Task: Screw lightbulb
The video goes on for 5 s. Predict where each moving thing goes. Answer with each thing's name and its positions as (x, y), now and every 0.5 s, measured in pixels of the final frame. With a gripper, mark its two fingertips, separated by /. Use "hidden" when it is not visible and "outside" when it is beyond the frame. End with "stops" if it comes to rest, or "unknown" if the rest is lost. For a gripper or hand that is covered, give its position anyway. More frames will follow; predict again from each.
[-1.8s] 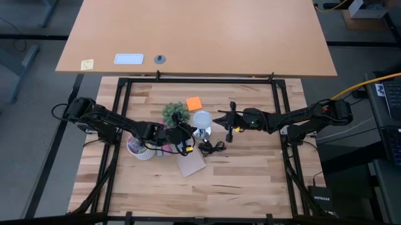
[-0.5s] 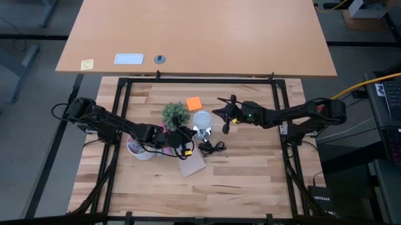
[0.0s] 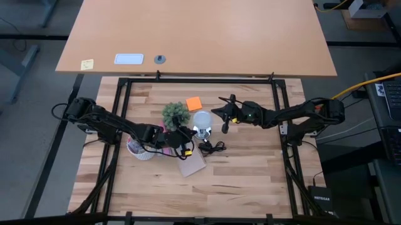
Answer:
robot's left gripper: (197, 131)/(197, 131) (197, 129)/(197, 129) (197, 125)/(197, 125) (195, 123)/(195, 123) (192, 120)/(192, 120) (191, 121)/(191, 121) (191, 128)/(191, 128) (192, 130)/(192, 130) (196, 135)/(196, 135) (196, 135)/(196, 135) (190, 127)/(190, 127)
robot's right gripper: (212, 110)/(212, 110) (211, 113)/(211, 112) (211, 115)/(211, 115) (211, 118)/(211, 117) (211, 128)/(211, 127) (211, 122)/(211, 121) (215, 111)/(216, 110) (215, 110)/(216, 110) (214, 112)/(214, 112) (214, 116)/(214, 115) (212, 119)/(212, 119)

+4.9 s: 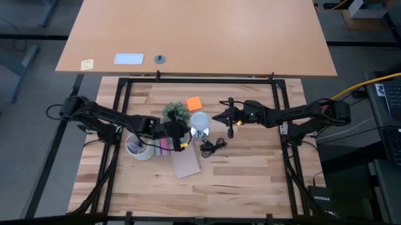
bundled black power cord: (213, 147) (213, 147) (213, 147) (213, 147) (213, 147) (213, 147) (213, 147) (213, 147) (207, 145) (203, 143) (203, 145)
robot's left gripper: (191, 129)/(191, 129) (191, 129)/(191, 129) (193, 127)/(193, 127) (190, 127)/(190, 127) (190, 130)/(190, 130) (191, 130)/(191, 130) (194, 129)/(194, 129) (194, 129)/(194, 129) (192, 121)/(192, 121) (191, 120)/(191, 120) (191, 125)/(191, 125)

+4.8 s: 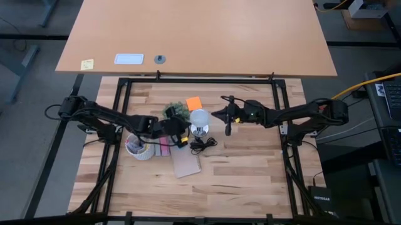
robot's left gripper: (191, 123)/(191, 123) (191, 129)/(191, 129) (189, 121)/(189, 121) (188, 111)/(188, 111) (189, 111)/(189, 111) (189, 111)/(189, 111) (189, 111)/(189, 111) (191, 109)/(191, 109) (193, 112)/(193, 112) (193, 113)/(193, 113) (193, 118)/(193, 118)
robot's right gripper: (212, 115)/(212, 114) (215, 114)/(215, 114) (214, 123)/(214, 123) (212, 126)/(213, 126) (211, 123)/(211, 123) (211, 123)/(211, 123) (211, 127)/(211, 127) (210, 128)/(211, 128) (211, 126)/(211, 126) (211, 123)/(211, 122) (212, 118)/(213, 118)

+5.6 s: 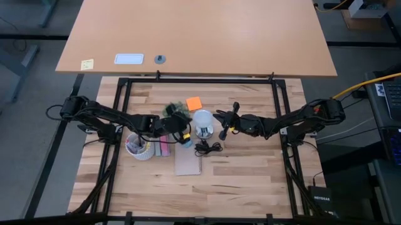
robot's left gripper: (193, 120)/(193, 120) (192, 117)/(192, 117) (192, 111)/(192, 111) (193, 114)/(193, 114) (194, 112)/(194, 112) (195, 109)/(195, 109) (196, 111)/(196, 111) (197, 113)/(197, 113) (197, 114)/(197, 114) (195, 120)/(195, 120) (196, 126)/(196, 126)
robot's right gripper: (213, 116)/(213, 115) (215, 113)/(215, 113) (213, 125)/(213, 124) (214, 121)/(214, 121) (213, 126)/(213, 125) (213, 132)/(213, 132) (213, 131)/(213, 131) (211, 132)/(211, 132) (211, 126)/(211, 125) (213, 121)/(213, 121) (214, 118)/(214, 118)

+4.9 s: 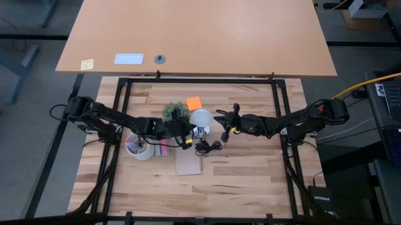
robot's left gripper: (196, 126)/(196, 126) (195, 127)/(195, 127) (188, 121)/(188, 121) (188, 113)/(188, 113) (191, 111)/(191, 111) (193, 113)/(193, 113) (193, 115)/(193, 115) (194, 121)/(194, 121) (191, 116)/(191, 116) (191, 110)/(191, 110) (193, 110)/(193, 110)
robot's right gripper: (214, 118)/(214, 118) (214, 118)/(214, 118) (213, 121)/(213, 121) (211, 131)/(211, 131) (209, 129)/(209, 128) (209, 127)/(209, 126) (211, 121)/(211, 121) (213, 116)/(213, 116) (213, 116)/(213, 115) (210, 131)/(210, 131) (209, 128)/(209, 128)

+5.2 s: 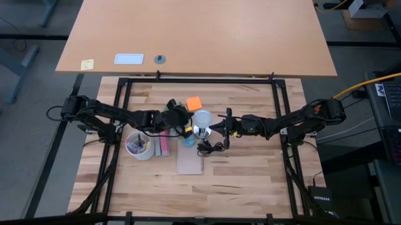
robot's left gripper: (194, 114)/(194, 114) (194, 116)/(194, 116) (195, 122)/(195, 122) (196, 122)/(196, 122) (195, 119)/(195, 119) (193, 113)/(193, 113) (191, 108)/(191, 108) (192, 111)/(192, 111) (193, 115)/(193, 115) (194, 120)/(194, 120) (194, 122)/(194, 122)
robot's right gripper: (209, 127)/(209, 127) (211, 122)/(211, 121) (212, 118)/(212, 117) (212, 118)/(212, 118) (212, 125)/(212, 125) (211, 131)/(211, 131) (210, 128)/(210, 128) (211, 124)/(211, 124) (211, 122)/(211, 122) (213, 117)/(213, 116) (213, 117)/(213, 116)

